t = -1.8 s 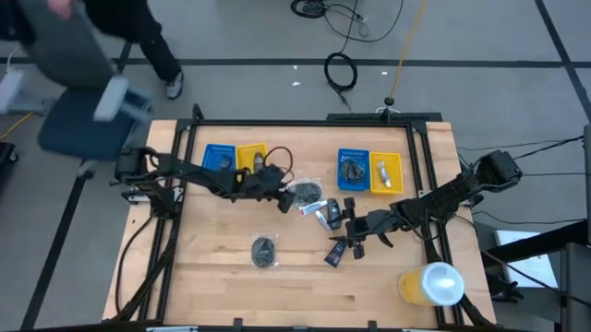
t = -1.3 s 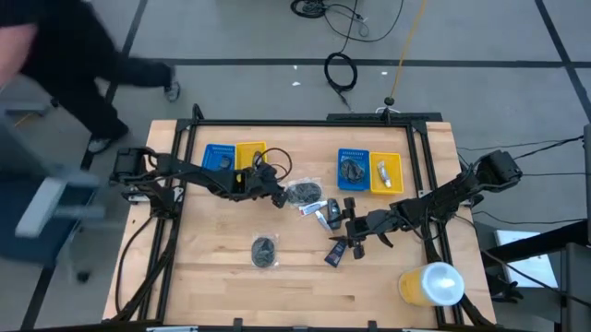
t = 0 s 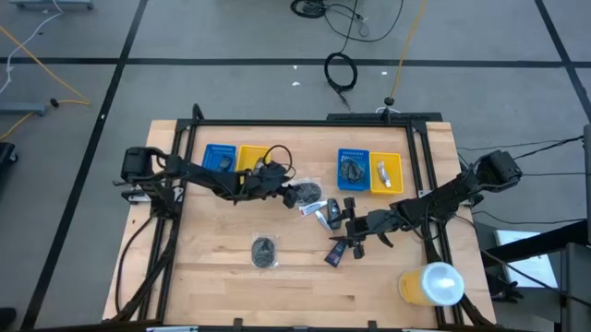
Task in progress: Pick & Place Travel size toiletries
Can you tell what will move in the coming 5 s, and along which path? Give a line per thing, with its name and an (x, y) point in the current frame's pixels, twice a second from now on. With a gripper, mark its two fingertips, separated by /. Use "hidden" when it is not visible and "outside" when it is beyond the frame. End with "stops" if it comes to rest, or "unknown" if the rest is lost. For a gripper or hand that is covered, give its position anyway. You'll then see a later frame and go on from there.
dark round item in clear bag: (305, 193) (305, 193) (306, 194) (309, 195) (316, 202) (327, 211) (330, 212) (350, 172) (351, 168) stops
robot's left gripper: (292, 179)/(301, 187) (298, 174)/(308, 183) (304, 181)/(311, 189) (310, 189)/(311, 189) (317, 195)/(317, 196) (323, 202)/(323, 202) (324, 202)/(325, 204) (311, 189)/(318, 203) (304, 190)/(312, 205) stops
robot's right gripper: (328, 236)/(326, 223) (328, 236)/(326, 223) (328, 236)/(326, 223) (327, 232)/(326, 218) (339, 210)/(343, 195) (331, 212)/(334, 198) (329, 208)/(330, 205) (354, 180)/(355, 179) (363, 164)/(365, 163) (356, 167)/(357, 166) (352, 172)/(356, 170)

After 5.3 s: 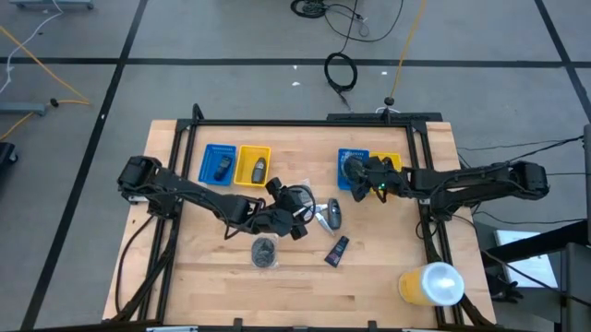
small silver tube: (323, 221) (323, 221) (323, 221) (323, 221) (323, 221) (323, 221) (323, 221) (327, 219) (345, 204) (364, 190) (378, 178)
robot's left gripper: (303, 191)/(311, 205) (303, 191)/(311, 205) (303, 191)/(311, 205) (303, 191)/(311, 205) (302, 190)/(310, 203) (300, 200)/(306, 215) stops
robot's right gripper: (350, 175)/(358, 169) (358, 174)/(363, 170) (356, 174)/(357, 173) (360, 172)/(367, 166) (349, 180)/(352, 175) (337, 218)/(337, 212) (325, 236)/(324, 224) (319, 226)/(322, 213) (323, 227)/(324, 222) (341, 209)/(341, 207) (381, 172)/(383, 171)

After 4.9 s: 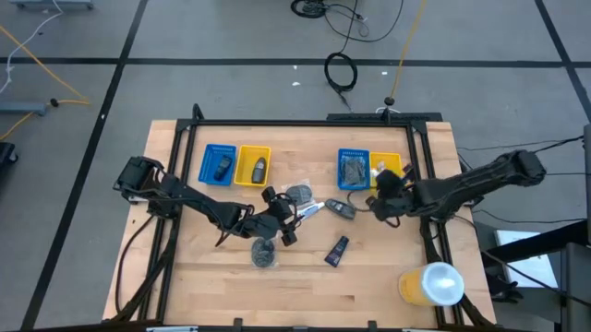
robot's left gripper: (298, 201)/(305, 215) (298, 201)/(305, 214) (298, 201)/(305, 214) (298, 201)/(305, 214) (298, 201)/(305, 214) (300, 201)/(306, 215) (313, 222)/(318, 237) (337, 236)/(339, 251) (336, 231)/(343, 253) (338, 235)/(345, 254) (335, 230)/(341, 246)
robot's right gripper: (377, 176)/(379, 175) (374, 169)/(376, 168) (375, 171)/(378, 170) (372, 174)/(378, 170) (368, 171)/(373, 166) (353, 221)/(352, 213) (355, 272)/(351, 265) (357, 272)/(351, 260) stops

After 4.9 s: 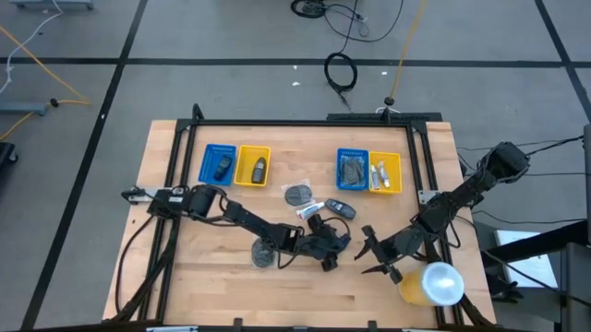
navy blue tube: (338, 248) (335, 247) (325, 246) (299, 243) (269, 231) (240, 194) (226, 163) (218, 161) stops
robot's left gripper: (335, 230)/(342, 247) (335, 235)/(338, 245) (331, 235)/(333, 244) (299, 233)/(303, 241) (267, 224)/(273, 231) (237, 185)/(245, 189) (218, 161)/(226, 164) (213, 160)/(221, 163) (216, 162)/(224, 165) (210, 159)/(223, 164) (217, 160)/(231, 166)
robot's right gripper: (361, 273)/(354, 261) (361, 273)/(354, 261) (361, 272)/(355, 260) (358, 267)/(352, 255) (350, 252)/(347, 239) (342, 249)/(340, 237) stops

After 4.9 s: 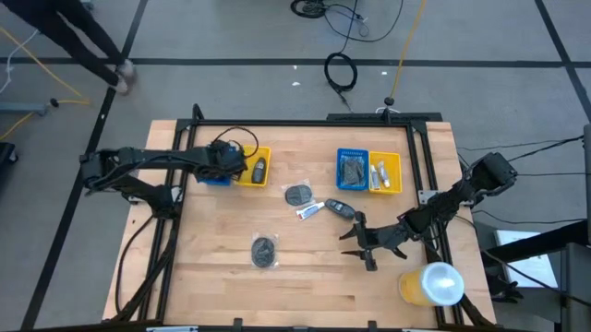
gray deodorant bottle: (340, 208) (340, 208) (340, 208) (340, 208) (340, 208) (337, 210) (336, 222) (334, 234) (332, 240) (332, 239) (325, 234)
robot's left gripper: (212, 157)/(226, 163) (252, 189)/(262, 200) (273, 236)/(277, 251) (286, 237)/(290, 251) (289, 237)/(293, 251) (289, 237)/(293, 251) (312, 237)/(313, 254) (330, 227)/(329, 250) (334, 231)/(334, 252) stops
robot's right gripper: (340, 252)/(338, 240) (341, 254)/(338, 242) (340, 254)/(338, 242) (339, 247)/(338, 232) (339, 216)/(345, 201) (338, 218)/(342, 207) (337, 239)/(337, 227) (337, 249)/(335, 235) (336, 248)/(334, 235) (335, 245)/(334, 232) (336, 251)/(334, 232)

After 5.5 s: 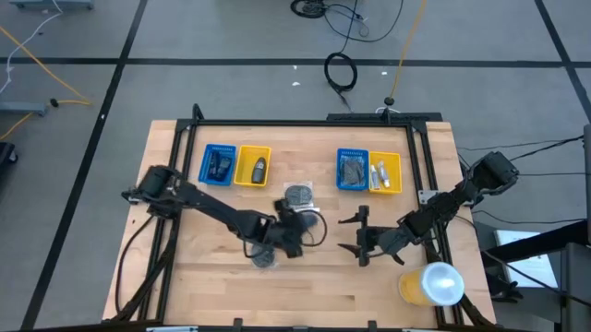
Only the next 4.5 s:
gray deodorant bottle: (305, 219) (271, 196) hidden hidden hidden hidden hidden (248, 167) stops
robot's left gripper: (304, 216)/(307, 229) (243, 170)/(254, 176) (244, 157)/(255, 162) (246, 162)/(257, 167) (245, 163)/(257, 168) (241, 161)/(254, 167) (265, 173)/(276, 184) (284, 240)/(284, 256) (269, 233)/(272, 243) (277, 238)/(277, 240)
robot's right gripper: (337, 243)/(337, 224) (337, 244)/(337, 224) (337, 244)/(337, 224) (337, 244)/(338, 224) (337, 244)/(338, 224) (337, 244)/(338, 224) (338, 246)/(338, 226) (341, 256)/(339, 236) stops

